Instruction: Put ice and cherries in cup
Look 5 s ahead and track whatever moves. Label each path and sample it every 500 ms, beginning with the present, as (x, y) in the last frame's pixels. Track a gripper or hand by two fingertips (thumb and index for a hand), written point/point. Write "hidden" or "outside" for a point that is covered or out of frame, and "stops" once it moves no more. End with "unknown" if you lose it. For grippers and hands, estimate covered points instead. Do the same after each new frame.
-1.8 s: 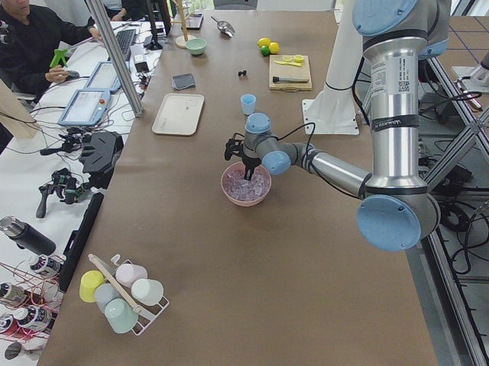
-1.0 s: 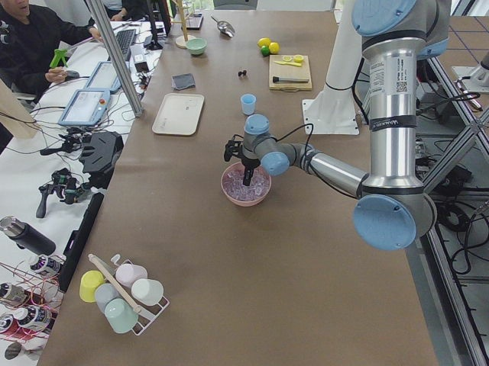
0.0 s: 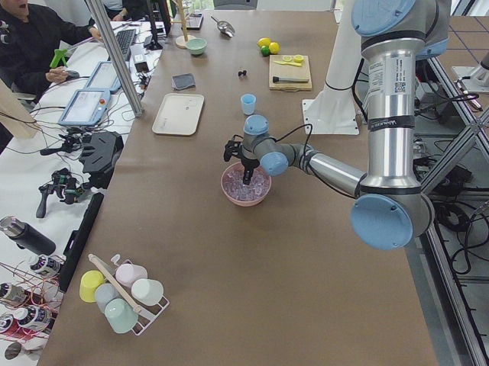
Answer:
clear ice cube: (242, 182) (242, 182) (242, 182) (242, 182) (242, 182) (242, 182) (242, 182) (242, 181) (242, 180) (239, 173) (231, 154)
hand on the left: (64, 67)/(69, 73) (65, 67)/(70, 73) (65, 67)/(71, 73) (67, 67)/(73, 73) (69, 68)/(76, 74) stops
robot's left gripper: (246, 184)/(249, 175) (247, 183)/(249, 175) (248, 180)/(249, 178) (248, 178)/(248, 178) (247, 181)/(248, 174) (244, 181)/(248, 169) (243, 183)/(246, 172) (244, 183)/(246, 174) (244, 181)/(245, 176) (241, 178)/(243, 172) (232, 158)/(234, 152)

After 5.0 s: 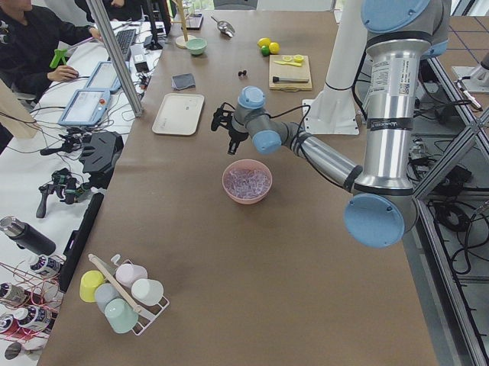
clear ice cube: (231, 154) (236, 131) (242, 108) (245, 97) (246, 97) hidden hidden hidden hidden hidden hidden
hand on the left: (71, 68)/(78, 73) (71, 68)/(78, 74) (72, 68)/(79, 74) (72, 69)/(79, 74) (71, 68)/(78, 73) (67, 63)/(72, 68) (62, 57)/(66, 62) stops
robot's left gripper: (232, 157)/(234, 151) (223, 120)/(225, 115) (236, 98)/(238, 93) (244, 97)/(245, 92) (243, 97)/(245, 92) (244, 97)/(245, 92) (245, 98)/(248, 88) (245, 99)/(249, 85) (236, 103)/(243, 89) (229, 117)/(236, 101) (225, 123)/(233, 107)
robot's right gripper: (246, 2)/outside (246, 2)/outside (246, 2)/outside (245, 2)/outside (245, 3)/outside (245, 3)/outside (245, 3)/outside (243, 2)/outside (237, 7)/(236, 3) (232, 21)/(230, 16) (235, 48)/(232, 41)

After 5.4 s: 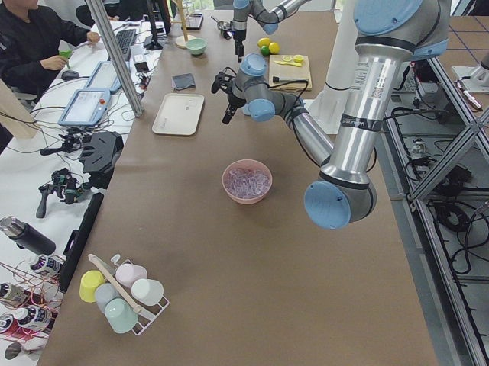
hand on the right: (92, 42)/(98, 40) (94, 33)/(100, 31) (95, 26)/(102, 24) (95, 42)/(102, 46) (96, 43)/(102, 46) (96, 43)/(102, 45) (96, 42)/(102, 43) (96, 38)/(102, 38) (96, 32)/(102, 30) (96, 37)/(103, 37) (96, 42)/(103, 44)
robot's right gripper: (239, 62)/(237, 55) (242, 66)/(239, 60) (244, 70)/(242, 64) (243, 71)/(242, 66) (242, 73)/(240, 68) (240, 73)/(239, 69) (240, 72)/(239, 68) (240, 72)/(240, 68) (240, 69)/(240, 69) (236, 60)/(236, 60) (231, 58)/(231, 58)

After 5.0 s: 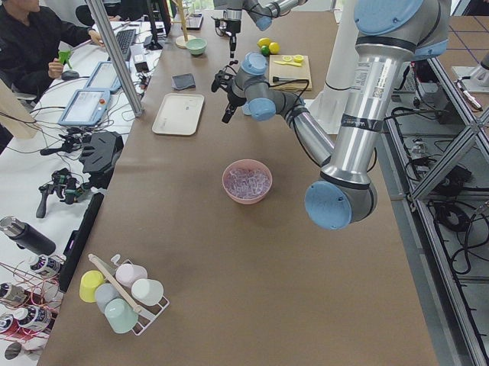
robot's left gripper: (224, 122)/(232, 106) (223, 126)/(231, 110) (220, 129)/(228, 113) (220, 128)/(227, 112) (219, 127)/(227, 110) (212, 132)/(218, 115) (191, 157)/(196, 138) (166, 194)/(176, 171) (175, 233)/(189, 208) (197, 259)/(208, 232) (206, 258)/(215, 231)
robot's right gripper: (231, 58)/(231, 58) (234, 73)/(234, 73) (241, 86)/(241, 86) (245, 91)/(245, 91) (246, 91)/(245, 88) (238, 75)/(238, 70) (226, 55)/(226, 48) (227, 27)/(226, 21) (241, 7)/(240, 2) (256, 2)/outside (259, 2)/outside

